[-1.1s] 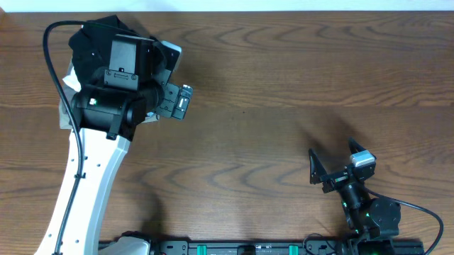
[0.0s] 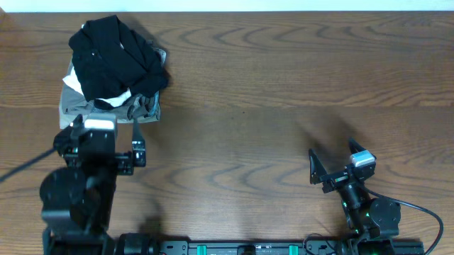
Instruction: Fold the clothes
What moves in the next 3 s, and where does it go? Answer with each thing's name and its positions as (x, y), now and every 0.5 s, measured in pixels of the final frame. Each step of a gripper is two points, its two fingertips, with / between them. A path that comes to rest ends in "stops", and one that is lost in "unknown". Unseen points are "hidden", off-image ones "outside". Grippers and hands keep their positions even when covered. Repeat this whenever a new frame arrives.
robot's left gripper: (83, 115)/(134, 118) (86, 131)/(136, 131) (101, 143)/(146, 143) (115, 148)/(154, 149) stops

